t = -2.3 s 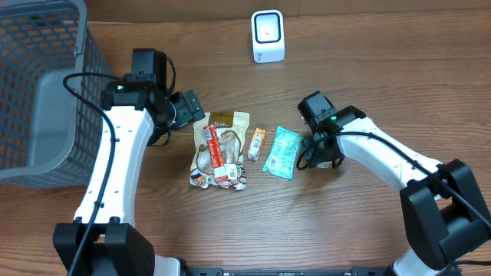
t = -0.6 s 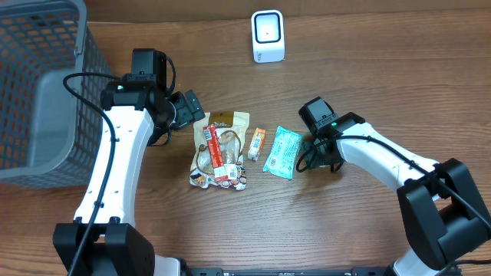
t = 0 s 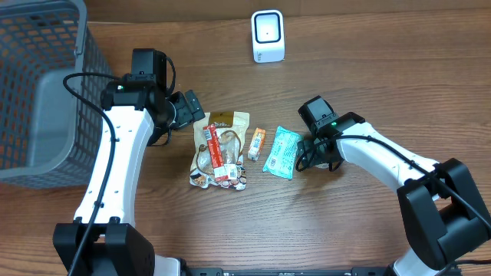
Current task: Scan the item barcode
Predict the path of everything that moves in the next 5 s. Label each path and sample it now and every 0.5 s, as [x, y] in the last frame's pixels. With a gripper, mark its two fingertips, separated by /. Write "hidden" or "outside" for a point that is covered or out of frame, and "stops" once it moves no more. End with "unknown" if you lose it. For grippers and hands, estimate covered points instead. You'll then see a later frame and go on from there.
green-lidded jar: [325, 155] [325, 149] hidden hidden hidden [285, 8] hidden hidden [269, 5] [268, 6] [266, 8]
robot's right gripper: [307, 159]/[335, 151] [310, 153]/[333, 147] [314, 133]/[339, 127] [327, 107]/[355, 102] [300, 68]/[326, 64] [282, 17]/[308, 13] [266, 5]/[289, 1] [258, 1]/outside outside [259, 6]/[280, 1] [258, 11]/[279, 6]

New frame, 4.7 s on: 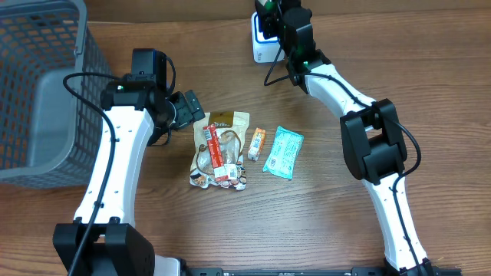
green-lidded jar: [267, 6] [265, 9] hidden hidden [404, 72] [400, 120] [397, 131] stops
robot's right gripper: [259, 5]/outside [258, 14]/[279, 9] [257, 6]/[278, 1] outside [389, 77]/[417, 80] [385, 123]/[409, 128] [377, 130]/[413, 138] [379, 83]/[416, 95] [314, 103]/[338, 107] [273, 135]/[291, 134] [284, 147]/[297, 148]

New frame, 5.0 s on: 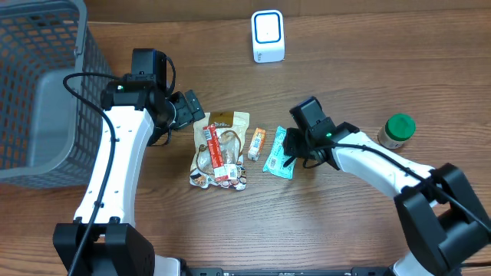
teal packet: [283, 153] [287, 155] [289, 157] [288, 158] [296, 166] stops
robot's right gripper: [284, 147]/[297, 148] [298, 157]/[309, 159] [291, 132]/[305, 133] [293, 144]/[304, 145] [309, 157]/[321, 158] [312, 159]/[332, 157] [311, 160]/[329, 157] [311, 159]/[328, 157] [311, 160]/[328, 157] [311, 161]/[328, 159] [310, 166]/[324, 165]

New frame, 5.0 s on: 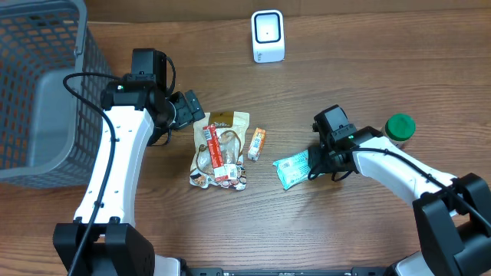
teal packet: [298, 168] [303, 165] [307, 163] [310, 163] [314, 163] [313, 163] [312, 163] [314, 163] stops
robot's left gripper: [164, 133]/[198, 114] [164, 133]/[198, 114] [164, 133]/[198, 114] [164, 133]/[198, 114] [164, 132]/[198, 114] [196, 111]/[203, 106] [279, 131]/[280, 131] [294, 158]/[294, 158] stops
robot's right gripper: [310, 166]/[324, 165] [316, 167]/[316, 167] [322, 155]/[322, 155] [329, 158]/[329, 158] [330, 160]/[330, 160] [326, 161]/[334, 160] [324, 163]/[341, 163] [323, 164]/[339, 165] [317, 169]/[330, 171] [316, 167]/[329, 168] [322, 159]/[337, 161]

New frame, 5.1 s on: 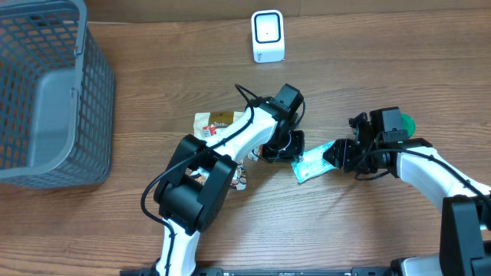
teal packet: [316, 162] [317, 162] [316, 161] [312, 156] [309, 136] [313, 106] [321, 80] [300, 37] [274, 5] [270, 3] [269, 11]
robot's left gripper: [296, 161]/[296, 161] [296, 161]/[296, 161] [296, 161]/[296, 161] [275, 122]/[275, 122] [227, 99]/[227, 99] [152, 87]/[153, 87] [123, 101]/[157, 81] stops
robot's right gripper: [323, 158]/[338, 161] [324, 163]/[331, 164] [325, 162]/[326, 163] [325, 158]/[325, 158] [318, 136]/[318, 136] [327, 106]/[328, 105] [338, 84]/[339, 83] [319, 29]/[320, 28] [286, 11]/[286, 10] [276, 6]/[276, 5] [272, 16]/[273, 15]

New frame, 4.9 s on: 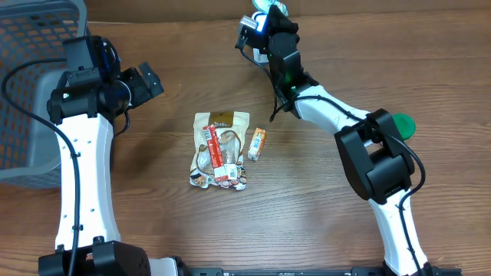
teal packet: [269, 8] [270, 25] [269, 27] [268, 30] [268, 24] [299, 83] [324, 135] [330, 151] [330, 151] [331, 151] [335, 153]
robot's right gripper: [273, 14]/[273, 13] [271, 29]/[271, 28] [265, 40]/[266, 39] [266, 42]/[266, 41] [274, 39]/[274, 38] [312, 55]/[313, 54] [334, 142]/[336, 141] [317, 124]/[333, 118] [309, 136]/[309, 136] [318, 148]/[318, 148] [332, 149]/[332, 149]

